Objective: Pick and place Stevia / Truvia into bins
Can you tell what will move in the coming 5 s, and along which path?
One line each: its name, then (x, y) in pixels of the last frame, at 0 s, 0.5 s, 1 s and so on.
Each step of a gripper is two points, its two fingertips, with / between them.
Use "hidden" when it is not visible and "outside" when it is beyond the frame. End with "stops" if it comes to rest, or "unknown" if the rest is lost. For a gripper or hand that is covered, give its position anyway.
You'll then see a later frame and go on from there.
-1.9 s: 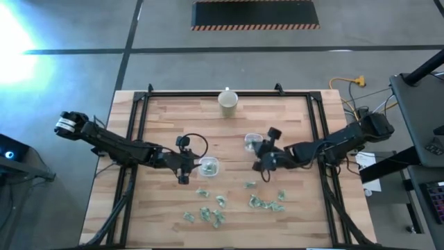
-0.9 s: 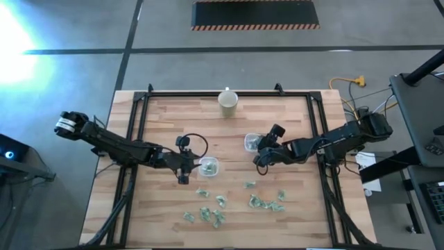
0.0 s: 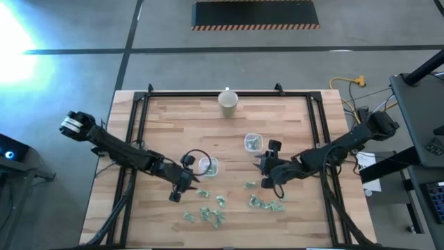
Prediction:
green sweetener packet: (203, 192) (203, 192) (204, 192) (206, 184) (207, 176) (209, 168) stops
robot's left gripper: (199, 182)/(198, 188) (200, 188)/(198, 193) (201, 189)/(200, 194) (201, 190)/(201, 191) (200, 186)/(200, 186) (203, 168)/(203, 168) (203, 167)/(203, 167) (205, 162)/(205, 167) stops
robot's right gripper: (254, 163)/(255, 157) (254, 162)/(255, 157) (254, 162)/(255, 158) (254, 161)/(255, 158) (254, 161)/(255, 158) (254, 161)/(255, 158) (254, 161)/(255, 158) (254, 169)/(255, 166) (253, 183)/(253, 179) (250, 187)/(249, 183) (249, 184)/(249, 182)

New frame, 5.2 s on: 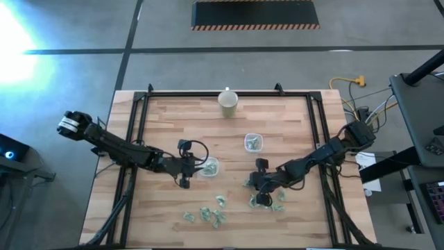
green sweetener packet: (248, 183) (248, 183) (243, 160) (247, 152) (251, 145) stops
robot's left gripper: (203, 161)/(203, 166) (203, 160)/(203, 166) (203, 161)/(203, 166) (203, 161)/(203, 166) (203, 161)/(203, 166) (203, 172)/(202, 177) (193, 194)/(190, 199) (188, 203)/(186, 208) (189, 210)/(187, 216) stops
robot's right gripper: (249, 183)/(249, 182) (249, 182)/(249, 182) (246, 159)/(246, 159) (255, 140)/(255, 140) (255, 140)/(256, 138) (254, 146)/(256, 142) (253, 150)/(254, 147) stops

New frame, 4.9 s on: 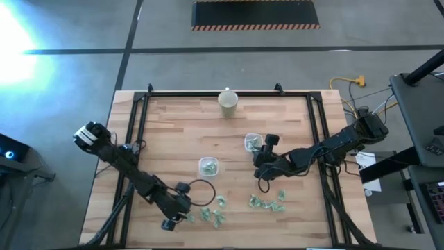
green sweetener packet: (189, 217) (189, 217) (194, 198) (202, 175) (208, 165) stops
robot's left gripper: (190, 213)/(188, 218) (190, 214)/(188, 218) (191, 210)/(191, 210) (202, 171)/(202, 171) (205, 164)/(205, 164) (207, 163)/(207, 166) stops
robot's right gripper: (253, 150)/(254, 148) (253, 150)/(254, 148) (253, 150)/(254, 148) (253, 150)/(254, 148) (253, 150)/(254, 148) (253, 150)/(254, 148) (249, 165)/(249, 162) (260, 190)/(260, 187) (258, 196)/(258, 192) (256, 200)/(256, 193) (255, 199)/(255, 194)

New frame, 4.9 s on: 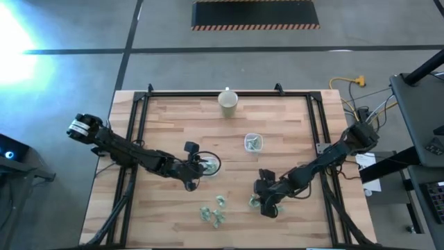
green sweetener packet: (256, 202) (257, 201) (257, 199) (255, 162) hidden hidden hidden (253, 144) stops
robot's left gripper: (207, 161)/(207, 166) (207, 161)/(207, 166) (207, 161)/(207, 166) (207, 161)/(207, 166) (207, 161)/(207, 166) (207, 161)/(207, 166) (208, 162)/(207, 168) (210, 185)/(208, 190) (219, 194)/(215, 198) stops
robot's right gripper: (255, 200)/(256, 194) (256, 197)/(256, 196) (254, 194)/(254, 194) (253, 155)/(253, 155) (256, 138)/(256, 138) (256, 139)/(256, 138) (254, 141)/(256, 137) (253, 153)/(254, 149) (254, 157)/(254, 154) (256, 161)/(257, 158) (257, 160)/(257, 157)

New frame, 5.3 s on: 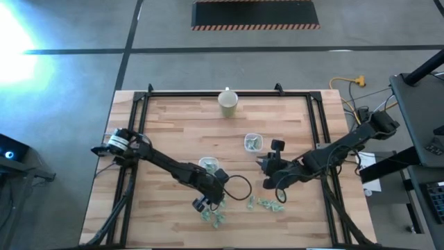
green sweetener packet: (221, 201) (221, 201) (221, 192) (213, 166) (211, 166) stops
robot's left gripper: (221, 196)/(218, 200) (220, 197)/(220, 197) (222, 186)/(222, 186) (209, 158)/(209, 158) (205, 158)/(205, 158) (205, 160)/(205, 160) (204, 159)/(203, 162) (204, 157)/(203, 163) (197, 155)/(197, 161) stops
robot's right gripper: (257, 160)/(257, 157) (257, 160)/(257, 158) (257, 160)/(257, 158) (258, 160)/(258, 158) (258, 160)/(258, 158) (258, 160)/(258, 158) (258, 160)/(258, 158) (256, 178)/(256, 176) (252, 193)/(252, 191) (250, 199)/(250, 194) (250, 201)/(251, 193)

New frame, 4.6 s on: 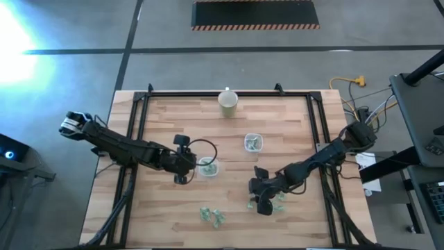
green sweetener packet: (251, 202) (251, 202) (251, 199) (245, 190) (245, 166) (250, 144) hidden hidden (253, 144) stops
robot's left gripper: (195, 155)/(195, 161) (196, 155)/(195, 161) (196, 155)/(195, 161) (196, 155)/(195, 161) (195, 155)/(195, 161) (195, 155)/(194, 161) (195, 155)/(194, 161) (195, 156)/(195, 162) (202, 189)/(199, 195) (208, 209)/(205, 214) (209, 213)/(205, 218)
robot's right gripper: (250, 200)/(250, 194) (251, 201)/(251, 194) (251, 198)/(251, 195) (248, 198)/(248, 198) (244, 156)/(244, 156) (255, 139)/(255, 139) (256, 139)/(256, 138) (255, 140)/(257, 136) (254, 145)/(256, 140) stops

